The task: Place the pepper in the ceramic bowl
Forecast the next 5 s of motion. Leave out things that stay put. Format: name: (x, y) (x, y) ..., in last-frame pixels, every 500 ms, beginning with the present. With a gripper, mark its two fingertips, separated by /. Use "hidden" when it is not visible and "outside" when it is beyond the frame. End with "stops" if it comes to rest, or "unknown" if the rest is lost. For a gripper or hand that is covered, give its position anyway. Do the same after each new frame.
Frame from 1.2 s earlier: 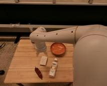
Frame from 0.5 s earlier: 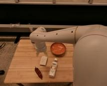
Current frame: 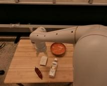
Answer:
dark red pepper: (39, 73) (39, 73) (39, 73) (39, 73) (39, 73) (39, 73) (39, 73) (39, 73) (38, 73) (38, 65) (44, 54)
robot's right gripper: (37, 56)/(48, 55) (37, 56)/(48, 55) (37, 56)/(48, 55) (36, 58)/(47, 56) (31, 70)/(42, 66) (32, 75)/(42, 70) (34, 73)/(43, 69) (34, 74)/(42, 69) (37, 72)/(38, 72) (37, 64)/(37, 64) (45, 52)/(45, 52)

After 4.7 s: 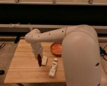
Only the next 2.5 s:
dark red pepper: (39, 60) (47, 51) (50, 48) (53, 46) (56, 47) (58, 49)
robot's right gripper: (40, 59)/(40, 58) (47, 49)/(47, 49) (50, 44)/(52, 44) (50, 44)/(57, 44) (51, 44)/(61, 45) (52, 43)/(62, 44)

